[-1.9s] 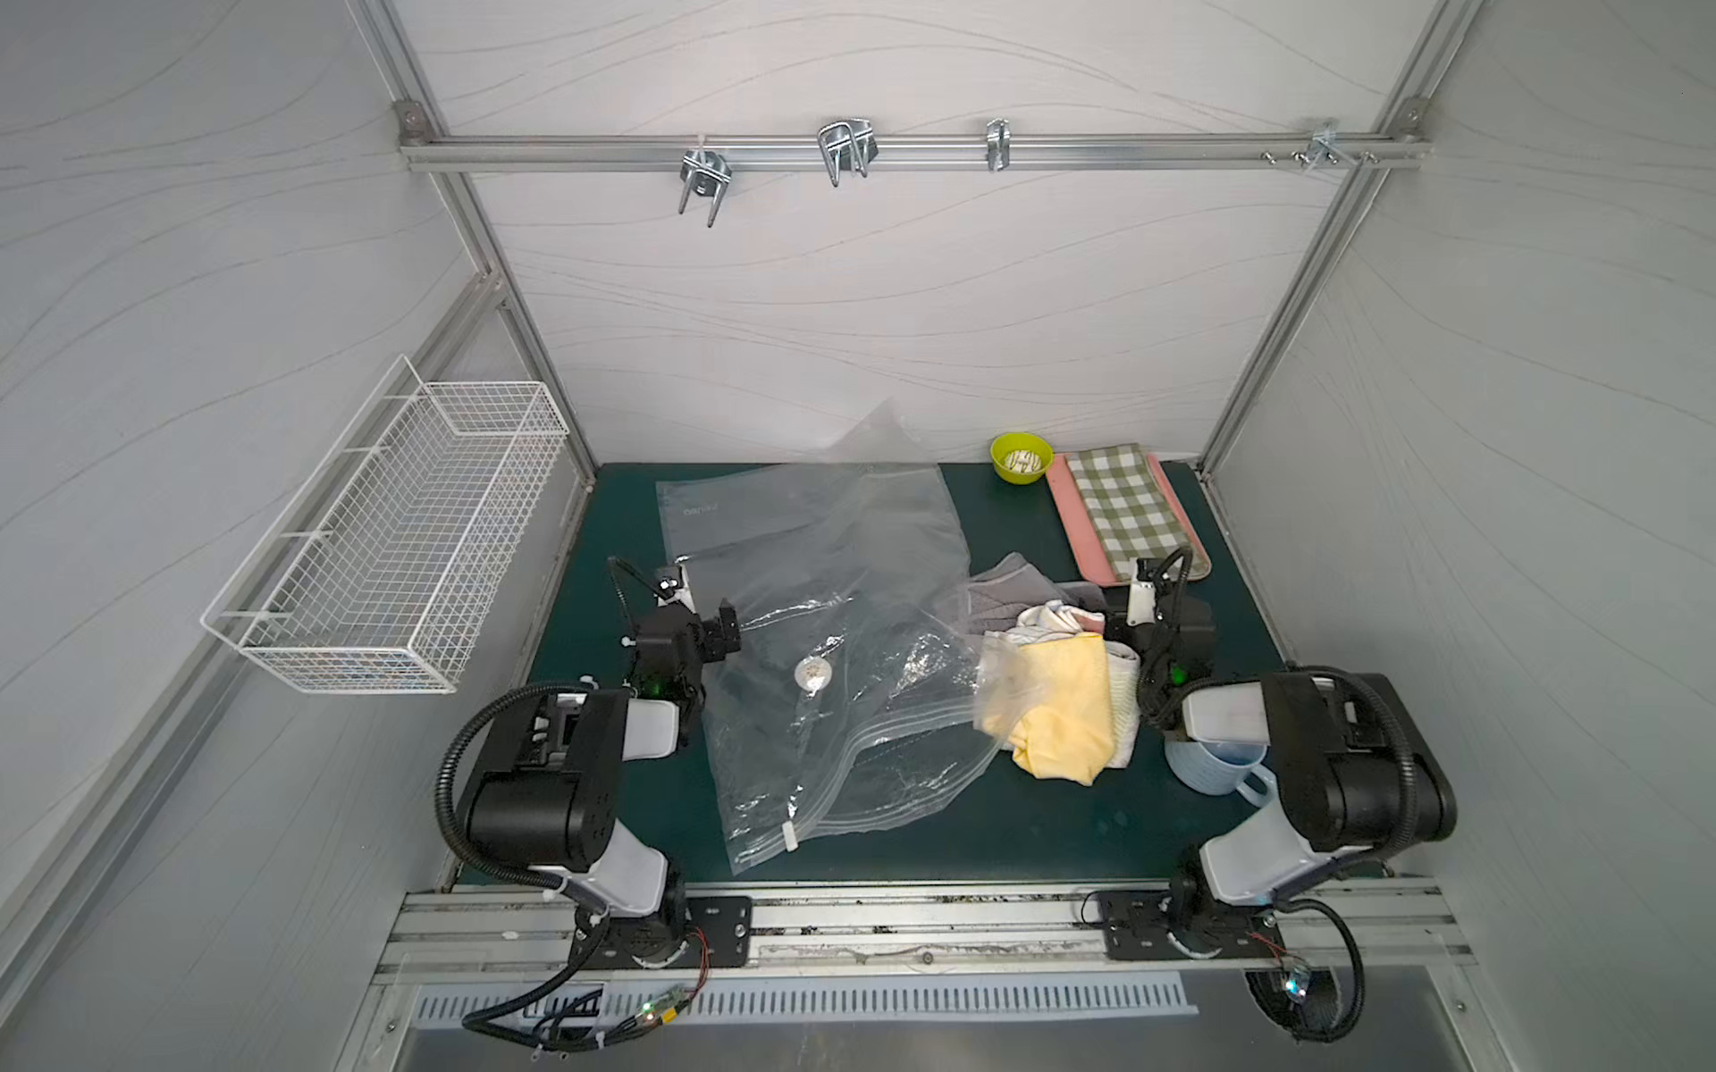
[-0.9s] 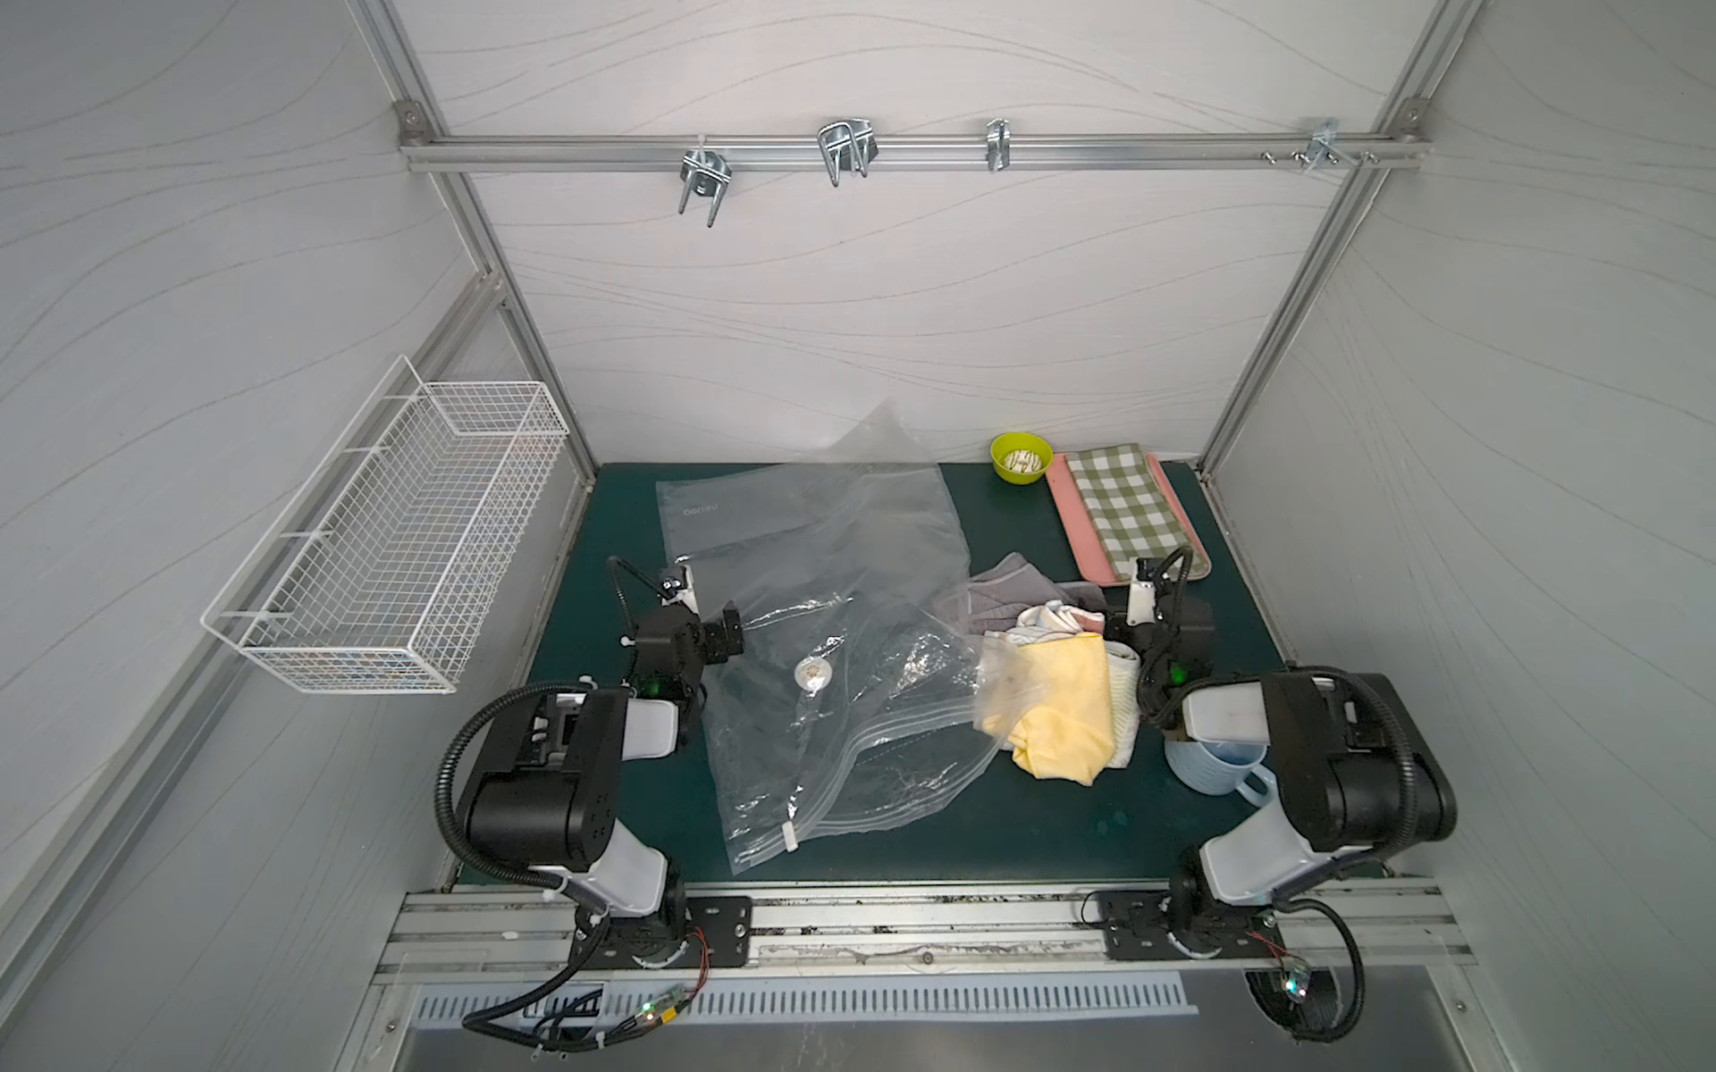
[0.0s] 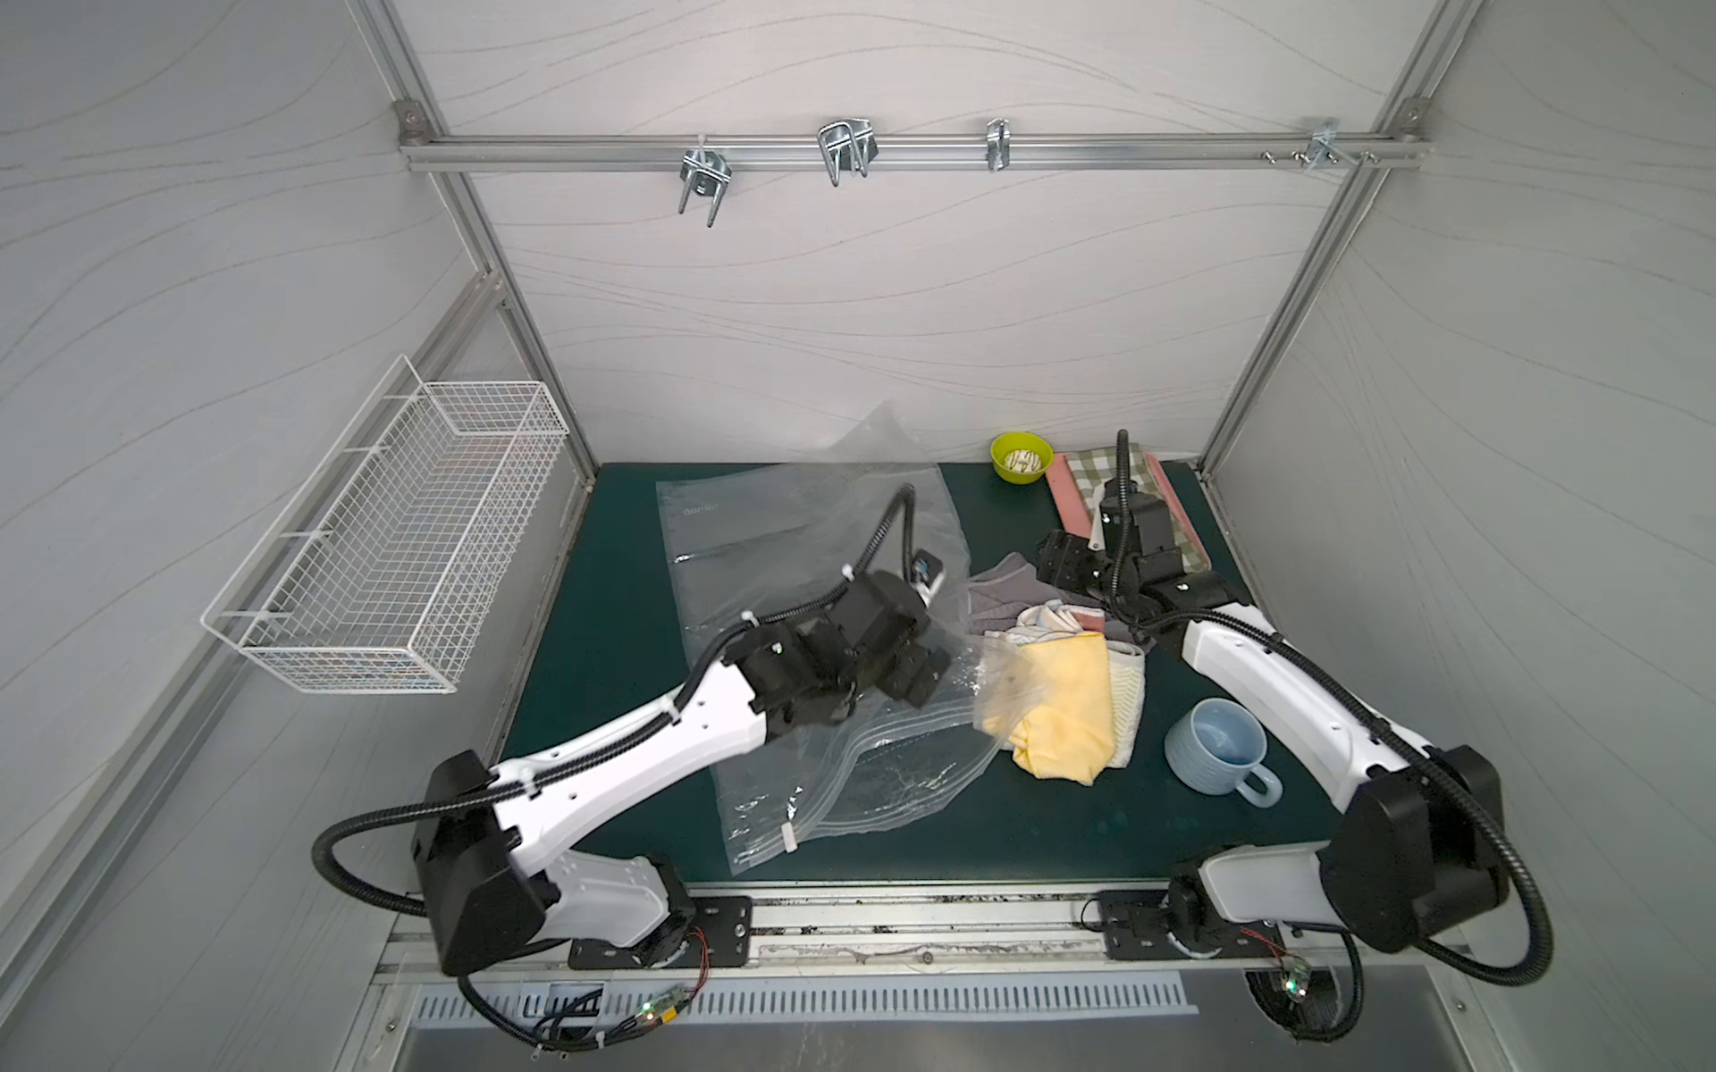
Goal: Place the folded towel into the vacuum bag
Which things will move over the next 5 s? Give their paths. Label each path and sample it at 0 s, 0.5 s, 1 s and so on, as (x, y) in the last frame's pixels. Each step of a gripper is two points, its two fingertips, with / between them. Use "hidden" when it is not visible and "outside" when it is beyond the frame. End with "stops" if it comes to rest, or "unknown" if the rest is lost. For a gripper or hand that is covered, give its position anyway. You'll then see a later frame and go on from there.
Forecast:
clear plastic vacuum bag: (826, 638) (826, 638) (840, 617) (847, 600) (848, 606) (850, 608) (847, 606) (843, 603) (824, 606) (806, 608) (802, 603)
yellow towel: (1051, 705) (1051, 705) (1051, 705) (1051, 705) (1048, 703) (1047, 703) (1055, 646) (956, 642) (931, 629) (906, 616) (889, 631)
robot's left gripper: (872, 605)/(936, 649) (839, 712)/(877, 776) (869, 645)/(871, 646) (876, 615)/(877, 615) (881, 641)/(882, 641) (884, 643)/(885, 643) (887, 638)/(888, 639) (894, 633)/(895, 633) (895, 599)/(896, 599) (906, 630)/(907, 629) (901, 614)/(902, 613)
robot's right gripper: (1035, 548)/(1080, 562) (1048, 579)/(1098, 594) (1075, 647)/(1126, 666) (1056, 695)/(1101, 713) (1028, 686)/(1065, 701) (1051, 703)/(1052, 703) (1043, 605)/(1044, 605) (948, 606)/(949, 606) (939, 660)/(941, 659) (909, 578)/(925, 580) (935, 595)/(969, 594)

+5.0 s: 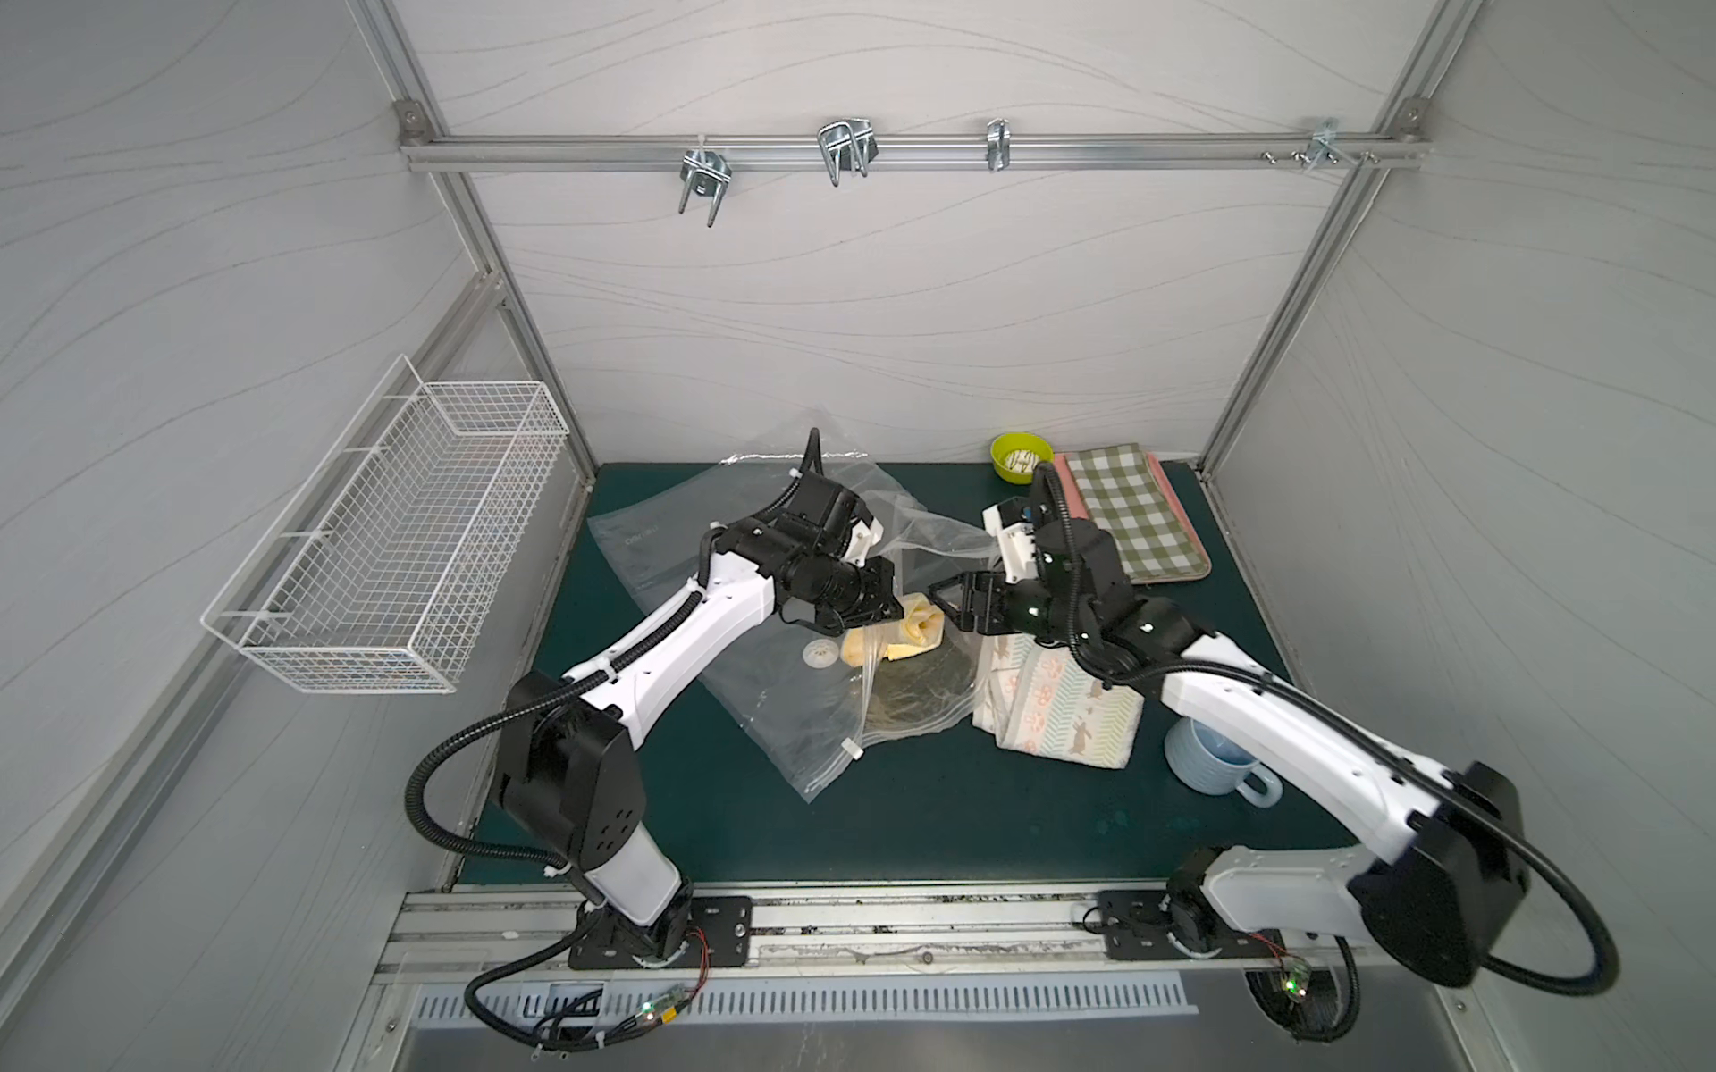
clear plastic vacuum bag: (802, 603) (809, 597) (826, 575) (839, 560) (836, 579) (836, 589) stops
yellow towel: (890, 630) (877, 643) (859, 603) (828, 593) (802, 615) (798, 628) stops
cream pastel-striped towel: (1062, 697) (1062, 697) (1062, 697) (1062, 697) (1062, 697) (1062, 697) (1040, 683) (1027, 678) (1038, 647) (1022, 618) (964, 594)
robot's left gripper: (901, 615)/(902, 615) (903, 612)/(903, 612) (865, 572)/(866, 572) (824, 540)/(825, 539) (858, 601)/(859, 601) (885, 618)/(886, 618) (898, 629)/(899, 629) (905, 647)/(906, 647) stops
robot's right gripper: (928, 592)/(962, 592) (967, 636)/(1003, 639) (956, 607)/(956, 607) (967, 539)/(967, 539) (1081, 617)/(1127, 640) (1102, 703)/(1145, 736) (1062, 702)/(1095, 725) (1044, 702)/(1076, 719) (1064, 680)/(1068, 681) (1061, 605)/(1064, 606) (984, 587)/(986, 586)

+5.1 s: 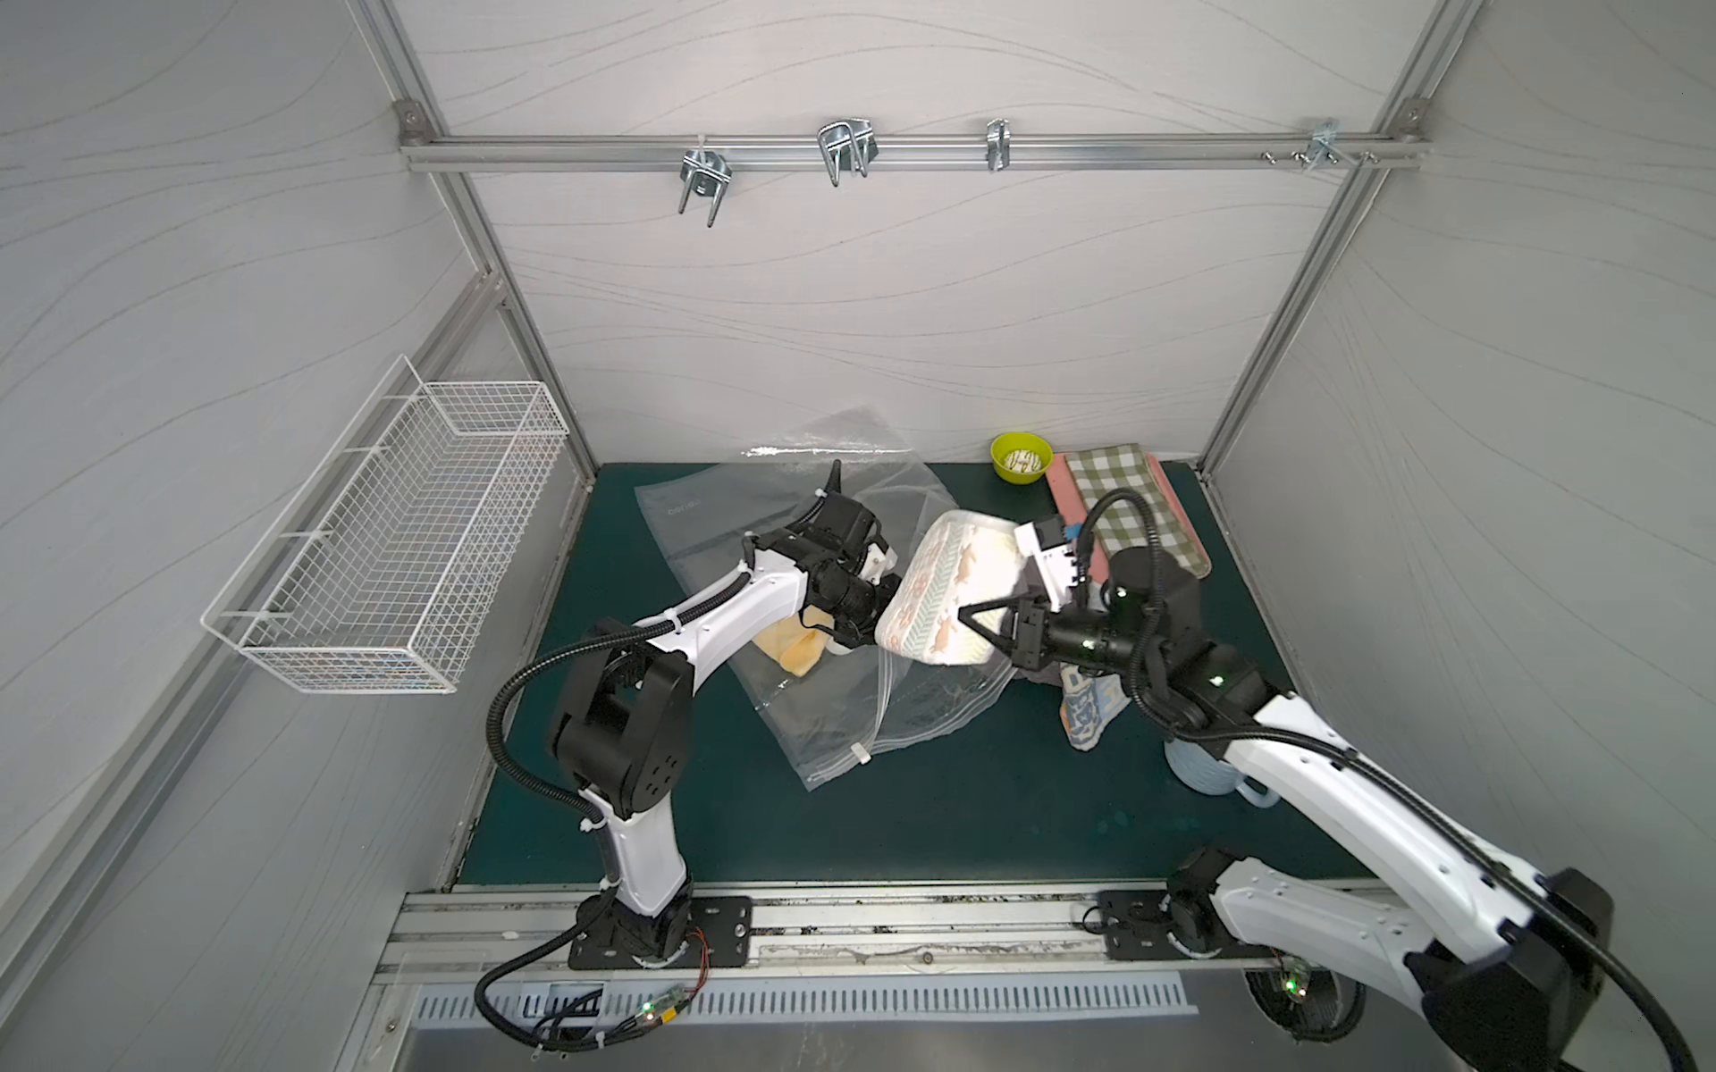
clear plastic vacuum bag: (828, 592) (830, 585) (832, 595) (820, 600) (820, 600) (814, 587) (832, 548) (844, 562) (848, 581) stops
yellow towel: (799, 630) (799, 615) (810, 631) (794, 637) (791, 638) (787, 629) (771, 589) (761, 590) (772, 606) stops
cream pastel-striped towel: (952, 590) (941, 639) (927, 643) (898, 645) (893, 646) (873, 620) (852, 584) stops
robot's left gripper: (915, 637)/(915, 637) (919, 585)/(920, 585) (952, 612)/(953, 612) (928, 613)/(929, 613) (926, 611)/(927, 610) (903, 594)/(904, 594) (858, 475)/(858, 474) (884, 592)/(885, 591) (890, 591)/(890, 591) stops
robot's right gripper: (961, 613)/(963, 612) (962, 698)/(965, 698) (947, 640)/(950, 640) (937, 606)/(965, 609) (981, 649)/(1010, 653) (962, 638)/(963, 638) (949, 553)/(949, 553) (991, 590)/(1025, 595) (1084, 630)/(1132, 652) (1065, 641)/(1115, 661) (1081, 667)/(1082, 667)

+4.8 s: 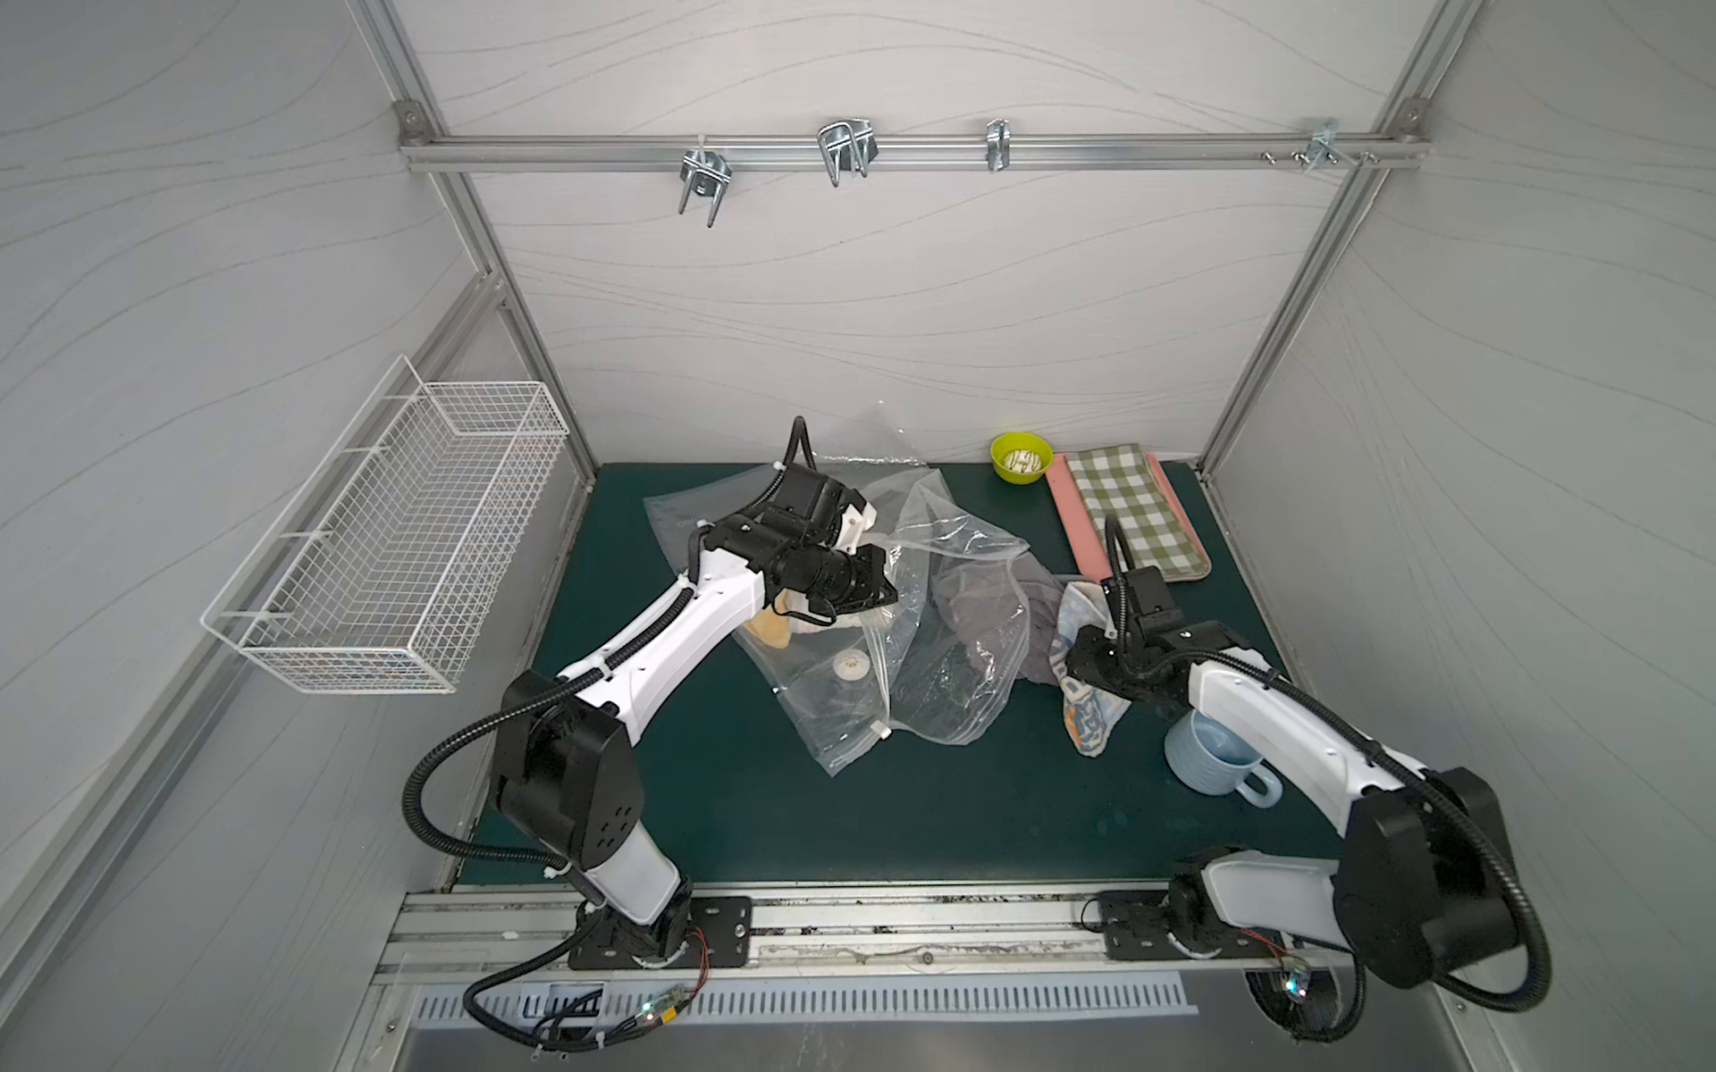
white towel with blue and orange print: (1089, 667) (1081, 614) (973, 536) (930, 654) (916, 652) (897, 651) (881, 650) (857, 642) stops
robot's left gripper: (896, 598)/(897, 598) (898, 601)/(899, 601) (900, 607)/(901, 606) (900, 593)/(901, 592) (907, 573)/(907, 573) (912, 589)/(913, 589) (912, 590)/(913, 590) (866, 575)/(867, 574) (854, 571)/(855, 571) (843, 584)/(844, 583) (843, 584)/(844, 584)
robot's right gripper: (1068, 659)/(1098, 671) (1075, 618)/(1078, 619) (971, 564)/(973, 562) (945, 654)/(948, 654) (951, 627)/(955, 627) (943, 581)/(980, 581) (982, 653)/(1012, 655) (960, 603)/(960, 603) (982, 569)/(982, 569) (1077, 570)/(1120, 591) (1041, 624)/(1095, 651)

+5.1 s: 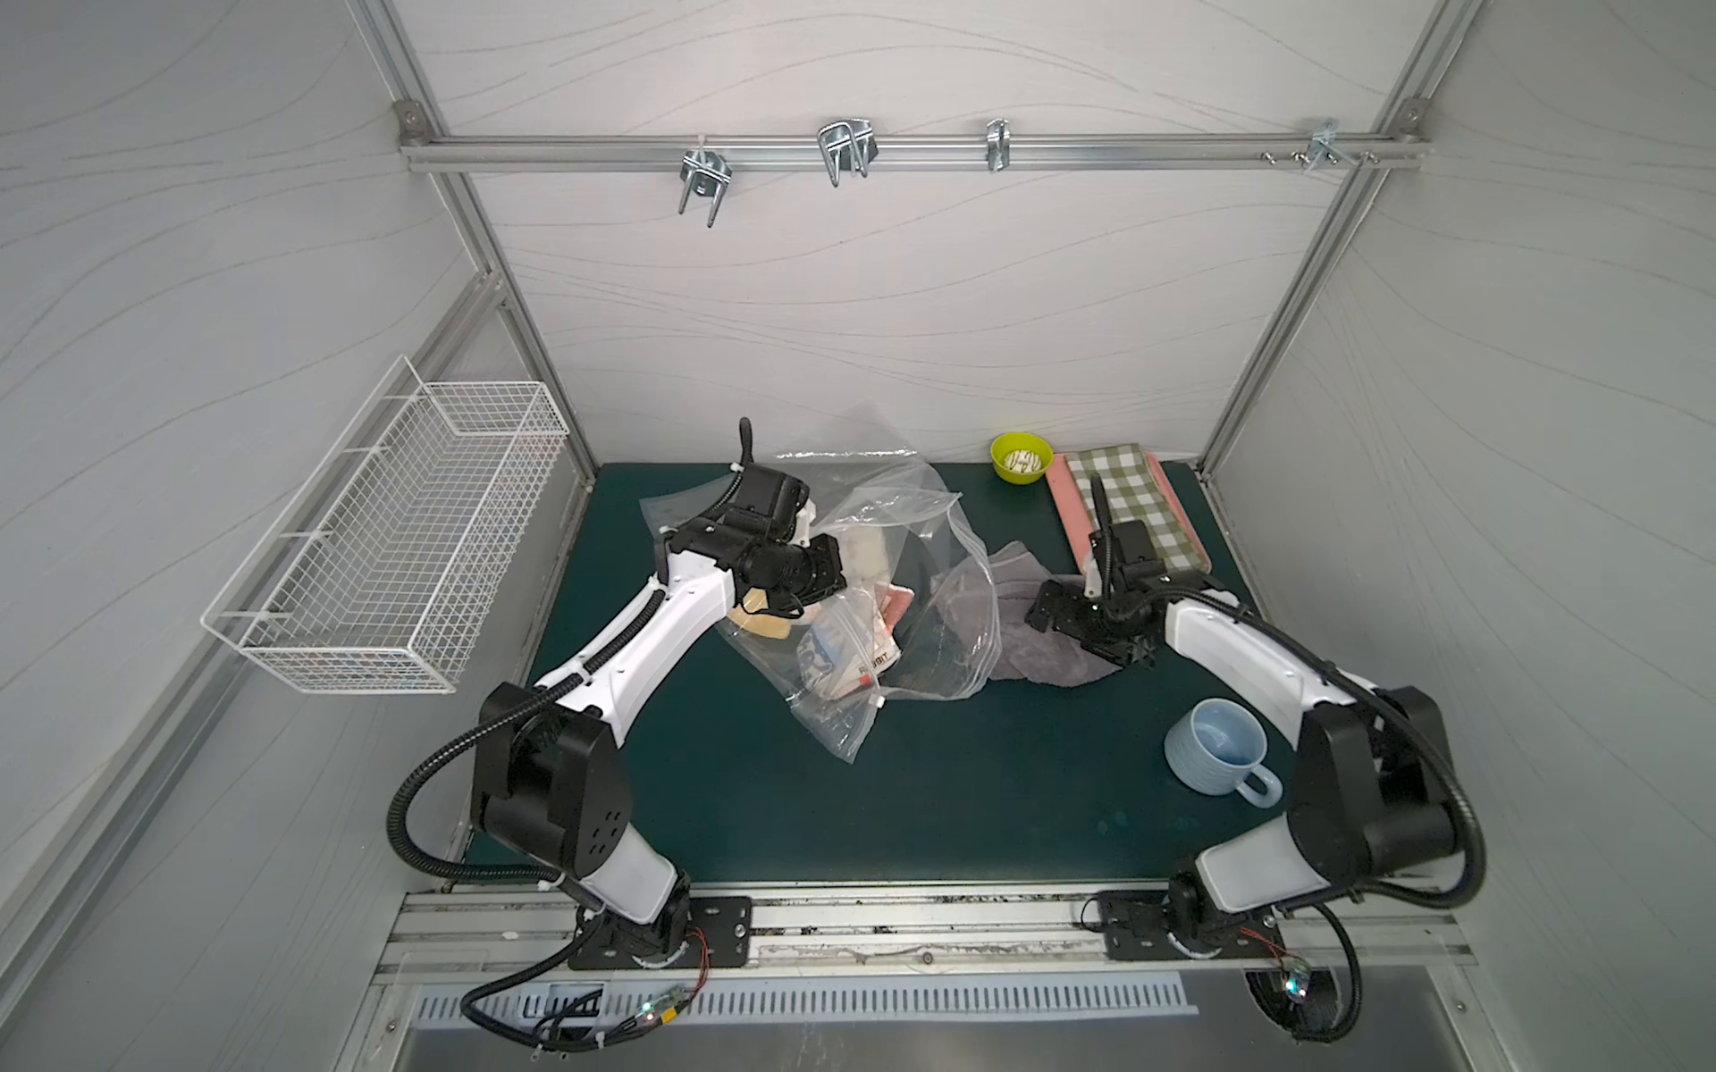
grey-purple towel: (1038, 616) (1036, 616) (1026, 615) (1007, 594) (978, 517) (940, 584) (920, 634) (918, 649) (905, 670) (906, 673) (899, 652)
robot's left gripper: (843, 585)/(844, 584) (843, 585)/(843, 584) (842, 584)/(843, 584) (843, 596)/(843, 596) (856, 605)/(857, 605) (863, 596)/(864, 596) (871, 564)/(872, 564) (946, 639)/(947, 639) (939, 660)/(939, 661) stops
robot's right gripper: (1027, 619)/(1082, 643) (1011, 630)/(1069, 648) (1028, 641)/(1029, 642) (1043, 604)/(1047, 605) (1002, 522)/(1005, 521) (890, 649)/(894, 649) (937, 649)/(940, 649) (933, 629)/(967, 631) (1017, 622)/(1032, 624) (1040, 650)/(1085, 678) (1030, 673)/(1041, 678)

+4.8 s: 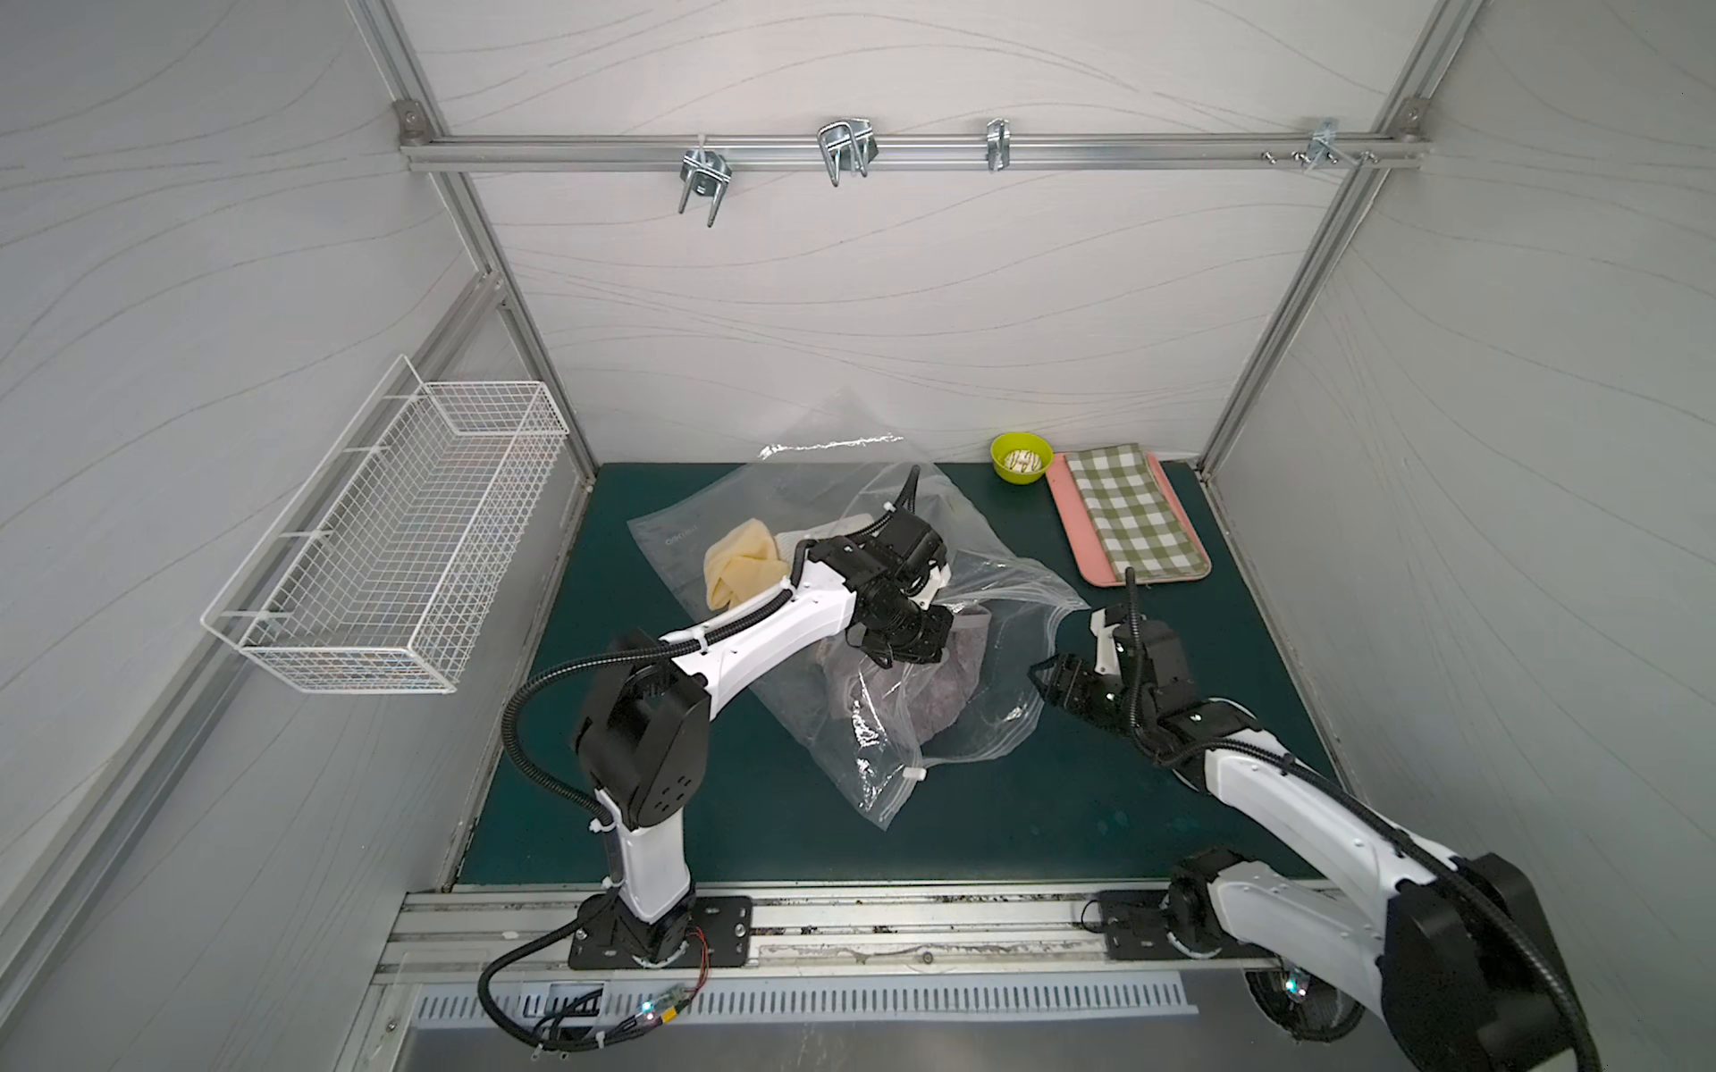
clear plastic vacuum bag: (861, 598) (846, 567) (847, 548) (869, 557) (876, 583) (888, 590) (888, 591) (889, 589) (899, 574) stops
yellow towel: (745, 568) (753, 578) (765, 577) (769, 555) (746, 545) (748, 547) (747, 547) (744, 547) (751, 523) (756, 513) (759, 509)
cream pastel-striped towel: (828, 560) (830, 557) (836, 552) (839, 539) (823, 527) (826, 525) (826, 525) (824, 523) (832, 505) (835, 496) (837, 490)
grey-purple towel: (906, 673) (884, 610) (876, 571) (890, 587) (883, 606) (882, 606) (883, 606) (887, 604) (896, 577) (891, 564) (882, 557)
robot's left gripper: (938, 659)/(939, 659) (915, 622)/(916, 622) (817, 468)/(818, 468) (937, 560)/(938, 560) (898, 643)/(941, 656) (783, 696)/(836, 680) (787, 734)/(842, 723) (840, 714)/(874, 712) (854, 660)/(854, 660) (818, 651)/(851, 643) (805, 749)/(856, 738)
robot's right gripper: (1030, 672)/(1063, 689) (998, 628)/(998, 628) (956, 464)/(956, 464) (994, 547)/(994, 547) (1061, 629)/(1086, 643) (1017, 640)/(1039, 644) (1015, 653)/(1036, 652) (1013, 646)/(1014, 646) (1038, 657)/(1038, 657) (1004, 650)/(1004, 650) (989, 644)/(989, 644)

